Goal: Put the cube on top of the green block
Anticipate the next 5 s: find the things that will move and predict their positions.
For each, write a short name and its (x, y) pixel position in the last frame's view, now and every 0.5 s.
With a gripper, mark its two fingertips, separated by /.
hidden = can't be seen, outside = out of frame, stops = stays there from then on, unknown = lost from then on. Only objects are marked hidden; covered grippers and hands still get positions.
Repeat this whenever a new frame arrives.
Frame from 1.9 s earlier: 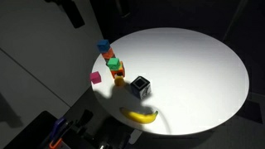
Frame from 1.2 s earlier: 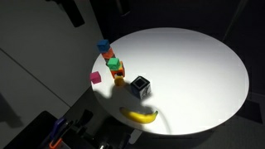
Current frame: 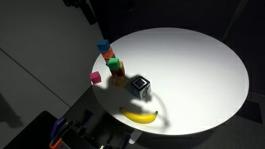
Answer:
gripper: (131, 10)/(95, 24) (136, 8)/(106, 21) (130, 15)/(104, 24) (128, 20)/(103, 25) (128, 21)/(102, 25) (128, 22)/(102, 26) (127, 30)/(102, 33) (128, 43)/(106, 45) (129, 54)/(109, 54) (133, 66)/(114, 64) (138, 72)/(121, 68)

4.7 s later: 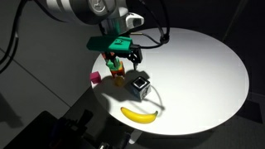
black and blue patterned cube: (141, 87) (141, 87) (141, 87) (141, 87) (141, 87) (141, 87) (141, 87) (141, 87) (140, 80) (138, 71) (134, 61)
gripper: (135, 69)/(117, 67) (140, 72)/(124, 68) (145, 75)/(129, 71) (146, 80)/(131, 76) (145, 84)/(132, 79) (146, 86)/(132, 81) (146, 88)/(133, 82) (145, 88)/(134, 84) (141, 82)/(137, 81) (139, 70)/(136, 70) (134, 59)/(131, 59)

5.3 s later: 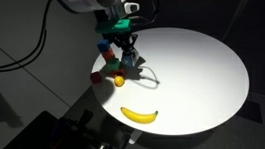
black and blue patterned cube: (130, 57) (123, 54) (119, 54) (117, 53) (116, 53) (115, 54) (114, 56) stops
gripper: (130, 54)/(127, 54) (122, 52)/(119, 52) (119, 51)/(116, 51) (117, 50)/(114, 51) (115, 50)/(112, 51) (114, 52)/(112, 52) (113, 54)/(111, 54) (113, 55)/(111, 55) (114, 55)/(111, 55) (119, 53)/(106, 55) (120, 52)/(105, 54)

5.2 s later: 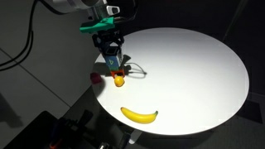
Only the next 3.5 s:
gripper: (120, 52)/(105, 54) (119, 50)/(103, 52) (118, 45)/(102, 47) (115, 44)/(99, 46) (113, 47)/(97, 47) (112, 49)/(95, 48) (108, 47)/(91, 45) (105, 43)/(88, 42)

